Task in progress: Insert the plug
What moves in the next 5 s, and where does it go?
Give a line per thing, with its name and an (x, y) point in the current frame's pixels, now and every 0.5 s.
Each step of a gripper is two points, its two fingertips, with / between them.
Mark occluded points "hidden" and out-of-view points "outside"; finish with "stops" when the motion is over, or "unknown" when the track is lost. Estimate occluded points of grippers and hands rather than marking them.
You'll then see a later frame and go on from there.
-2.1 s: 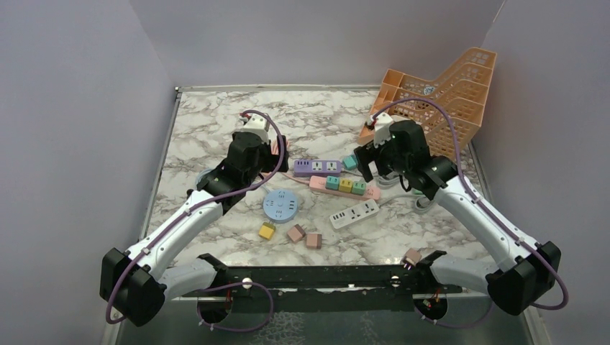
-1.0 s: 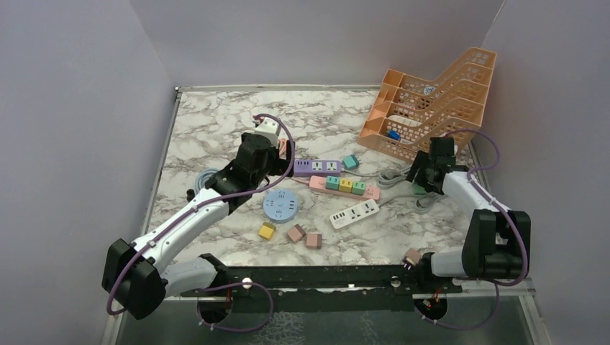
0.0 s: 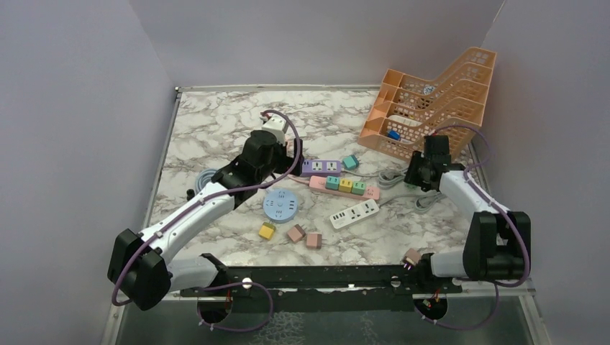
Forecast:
green plug adapter: (413, 183) (370, 170) (353, 165) (353, 165) (353, 165) (348, 157) (348, 149) (348, 146) (348, 143) (355, 135) hidden
robot's left gripper: (276, 151)/(303, 158) (309, 151)/(331, 157) (326, 157)/(343, 164) (345, 161)/(351, 164) (346, 161)/(351, 163) (341, 151)/(345, 152) (343, 142)/(346, 142) (343, 141)/(345, 140) (332, 147)/(341, 148) (284, 162)/(305, 164) (278, 169)/(299, 171)
robot's right gripper: (407, 179)/(418, 182) (364, 166)/(372, 162) (348, 170)/(354, 160) (345, 172)/(350, 161) (344, 173)/(354, 155) (351, 161)/(365, 152) (352, 145)/(357, 146) (349, 146)/(349, 146) (346, 144)/(348, 140) (363, 150)/(368, 144) (375, 184)/(379, 177)

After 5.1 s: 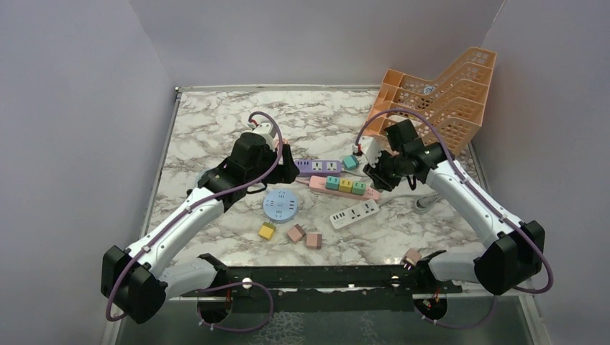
robot's left gripper: (277, 169)/(298, 170) (276, 170)/(297, 171) (277, 171)/(298, 172) (277, 170)/(299, 171) (274, 168)/(296, 169) (272, 167)/(295, 169) (274, 163)/(297, 166) (281, 167)/(303, 171) (336, 191)/(352, 206) (388, 227)/(404, 246) (402, 239)/(415, 256)
robot's right gripper: (376, 185)/(379, 178) (373, 192)/(375, 185) (369, 190)/(371, 184) (369, 191)/(371, 185) (370, 194)/(371, 188) (370, 192)/(377, 177) (390, 158)/(405, 157) (404, 200)/(423, 220) (405, 195)/(422, 214) (416, 170)/(428, 190) (421, 173)/(431, 192)

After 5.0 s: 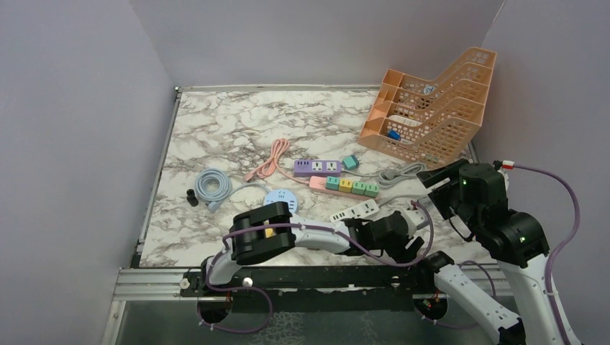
pink plug adapter: hidden hidden hidden hidden hidden hidden (357, 191) (357, 190) hidden (348, 170) (351, 188)
robot's left gripper: (402, 239)/(415, 255) (406, 242)/(418, 264) (406, 242)/(415, 257) (385, 233)/(397, 250) (381, 238)/(388, 248) (366, 219)/(373, 229) (355, 190)/(362, 202) (355, 190)/(361, 204) (347, 178)/(358, 204) (290, 158)/(316, 173) (253, 137)/(282, 138)
robot's right gripper: (421, 173)/(431, 192) (419, 175)/(430, 193) (419, 175)/(430, 193) (418, 176)/(430, 194) (416, 176)/(428, 194) (402, 184)/(419, 197) (363, 196)/(376, 196) (355, 196)/(362, 195) (350, 193)/(353, 191) (348, 172)/(350, 166) (351, 197)/(350, 189)

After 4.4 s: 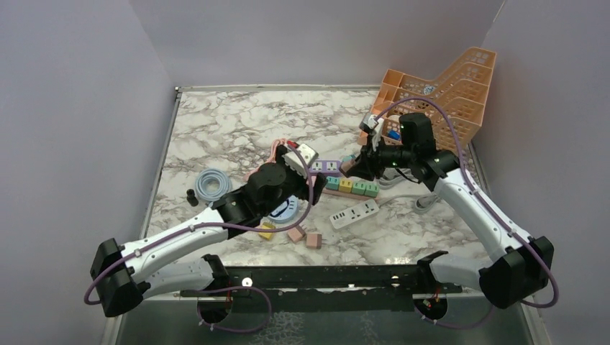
pink plug adapter: (347, 167) (350, 185) (354, 203) hidden hidden hidden hidden hidden (355, 212) stops
robot's left gripper: (302, 161)/(327, 179) (253, 141)/(282, 141) (252, 136)/(282, 138) (253, 137)/(283, 139) (253, 139)/(283, 141) (253, 139)/(282, 141) (252, 140)/(282, 141) (252, 153)/(281, 154) (252, 200)/(275, 201) (255, 229)/(275, 228) (264, 234)/(276, 234)
robot's right gripper: (348, 171)/(351, 165) (351, 193)/(351, 185) (356, 209)/(355, 202) (358, 212)/(357, 205) (358, 215)/(356, 207) (358, 217)/(356, 210) (358, 217)/(356, 210) (351, 211)/(349, 181) (332, 184)/(353, 166) (336, 175)/(355, 171) (336, 177)/(351, 176)

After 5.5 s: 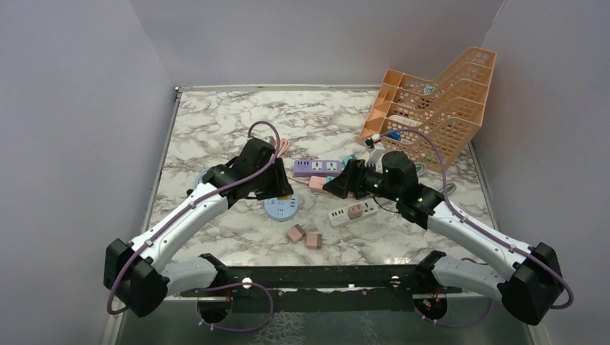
yellow plug adapter: (285, 195) (313, 156) (313, 152) (309, 147) (306, 145) (303, 142) (294, 155) (280, 186) (277, 199) (279, 202) (279, 204)
robot's left gripper: (281, 195)/(292, 192) (311, 158)/(318, 149) (311, 160)/(314, 149) (306, 156)/(307, 144) (304, 153)/(304, 141) (299, 149)/(300, 128) (245, 134)/(269, 123) (208, 82)/(245, 78) (211, 87)/(249, 89) (211, 93)/(249, 94) (213, 93)/(251, 95)
robot's right gripper: (324, 186)/(337, 184) (306, 172)/(319, 167) (306, 154)/(314, 152) (300, 148)/(307, 145) (296, 147)/(303, 144) (295, 142)/(300, 140) (298, 157)/(303, 152) (287, 191)/(291, 185) (283, 209)/(286, 202) stops

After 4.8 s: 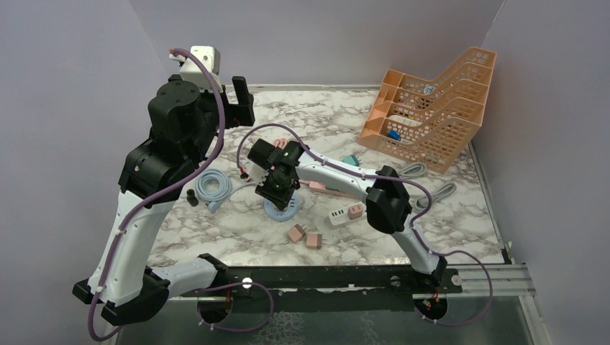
yellow plug adapter: (279, 204) (279, 204) (277, 203) hidden hidden hidden hidden hidden hidden hidden (268, 215)
round blue power socket: (281, 204) (281, 204) (280, 203) (281, 203) (281, 203) (281, 202) (281, 202) (279, 202) (276, 204) (275, 214) (272, 214)
robot's left gripper: (213, 93)/(250, 95) (214, 93)/(251, 95) (213, 92)/(251, 94) (214, 91)/(251, 93) (215, 93)/(252, 94) (214, 94)/(252, 95) (214, 94)/(252, 95) (215, 94)/(252, 96) (218, 92)/(255, 94) (230, 89)/(266, 91) (230, 88)/(266, 90)
robot's right gripper: (281, 209)/(284, 202) (281, 208)/(284, 201) (277, 206)/(280, 199) (280, 208)/(283, 201) (279, 210)/(282, 203) (280, 206)/(282, 199) (281, 208)/(282, 201) (281, 213)/(283, 206) (273, 213)/(276, 206) (266, 224)/(278, 211) (285, 222)/(300, 209)

